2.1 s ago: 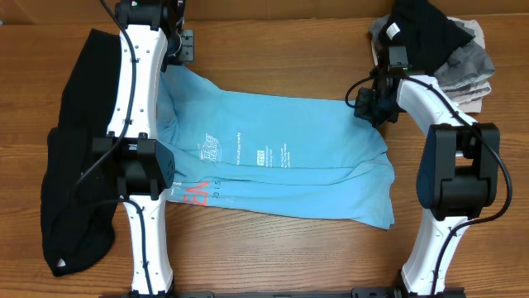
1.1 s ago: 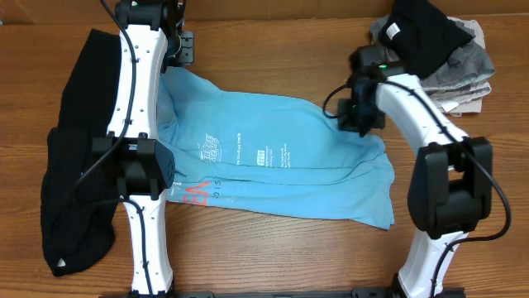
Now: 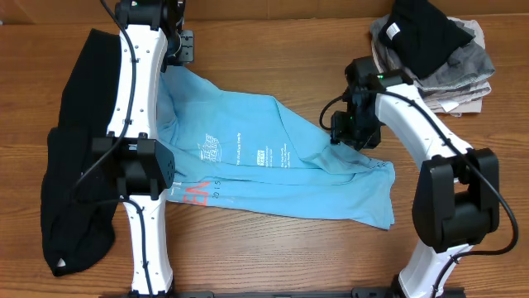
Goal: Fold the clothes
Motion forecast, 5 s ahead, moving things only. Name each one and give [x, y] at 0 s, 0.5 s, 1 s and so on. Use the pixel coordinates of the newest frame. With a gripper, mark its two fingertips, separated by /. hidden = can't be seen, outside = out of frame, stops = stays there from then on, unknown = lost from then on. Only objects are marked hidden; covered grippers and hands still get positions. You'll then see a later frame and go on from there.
light blue printed T-shirt: [261, 155] [261, 155] [261, 155] [270, 146] [279, 137] [281, 137] [283, 149] [285, 154] [283, 157] [280, 157] [288, 158]
robot's left gripper: [176, 60]/[176, 60] [176, 59]/[176, 59] [176, 60]/[176, 60] [176, 55]/[176, 55] [176, 55]/[176, 55] [173, 67]/[173, 67] [196, 103]/[196, 103] [195, 142]/[195, 142] [182, 164]/[191, 164] [157, 150]/[197, 150] [140, 85]/[183, 80]
robot's right gripper: [330, 144]/[351, 146] [322, 154]/[338, 154] [336, 146]/[336, 146] [355, 103]/[355, 103] [368, 99]/[368, 99] [384, 90]/[384, 90] [406, 124]/[406, 124] [418, 129]/[418, 129] [403, 149]/[416, 156] [395, 140]/[423, 153] [384, 152]/[402, 161]

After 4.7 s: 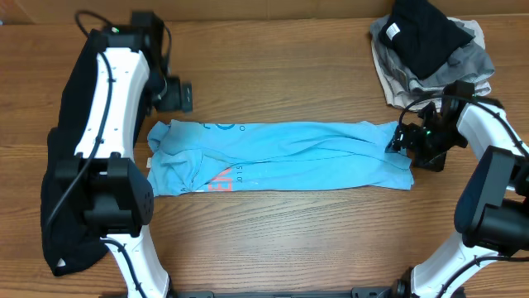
light blue printed T-shirt: [279, 157] [295, 158] [312, 158] [292, 158] [277, 158] [277, 158] [277, 157] [279, 157] [279, 156] [274, 150] [269, 143]
robot's left gripper: [145, 117]/[187, 113] [140, 84]/[183, 79] [127, 86]/[170, 79] [127, 86]/[170, 78] [130, 86]/[172, 78] [163, 119]/[200, 114] [186, 151]/[218, 146] [190, 164]/[218, 160] [213, 160]/[213, 160] [192, 144]/[193, 144] [230, 116]/[231, 116]
robot's right gripper: [387, 150]/[414, 164] [390, 157]/[391, 157] [431, 148]/[432, 148] [354, 138]/[355, 138] [296, 147]/[320, 147] [320, 147]/[350, 151] [343, 133]/[375, 141] [343, 131]/[375, 139] [352, 132]/[362, 135] [323, 154]/[323, 154] [321, 163]/[321, 163]

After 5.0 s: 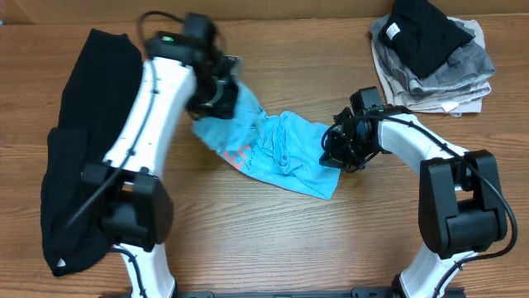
light blue printed T-shirt: [269, 143] [284, 149] [299, 154] [308, 157] [307, 157] [305, 157] [302, 156] [313, 118] [360, 56] [415, 2] [424, 17]
robot's left gripper: [230, 116]/[231, 116] [304, 139]/[305, 140] [301, 129]/[334, 146] [247, 41]/[287, 51] [191, 44]/[233, 46] [188, 46]/[230, 48] [187, 48]/[230, 50] [189, 52]/[231, 54] [187, 53]/[229, 55] [186, 49]/[228, 51] [184, 46]/[226, 48]
robot's right gripper: [321, 163]/[321, 163] [335, 130]/[335, 130] [423, 83]/[430, 88] [387, 110]/[403, 120] [349, 152]/[377, 171] [325, 154]/[350, 165] [329, 157]/[331, 158] [322, 127]/[323, 127] [360, 44]/[361, 44] outside [447, 17]/[447, 19]

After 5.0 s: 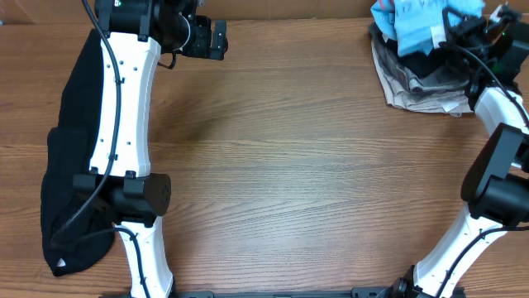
light blue printed T-shirt: [424, 17] [428, 27] [431, 34] [431, 34] [428, 37] stops
robot's right gripper: [447, 17]/[447, 19] [453, 46]/[454, 62] [479, 23]/[505, 46] outside/[491, 12] [429, 37]/[462, 49] [445, 6]/[482, 17] [423, 19]/[427, 19] [413, 36]/[413, 36] outside [437, 8]/[487, 19] [421, 10]/[472, 15]

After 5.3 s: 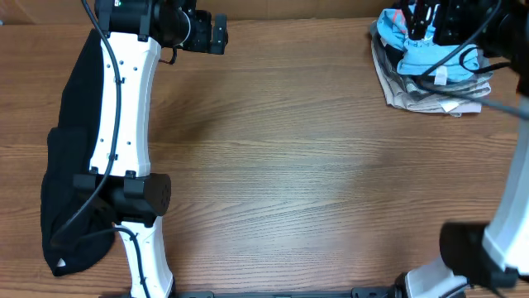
robot's left gripper: [184, 39]/[226, 41] [184, 39]/[226, 42] [184, 39]/[226, 42] [184, 39]/[226, 42] [184, 39]/[226, 42] [184, 39]/[226, 42] [184, 39]/[226, 42] [192, 54]/[235, 59] [134, 70]/[181, 71] [128, 146]/[172, 144] [131, 172]/[173, 167]
robot's right gripper: [401, 2]/outside [384, 55]/[437, 44] [378, 146]/[423, 134] [378, 161]/[422, 154] [374, 170]/[414, 166] stops

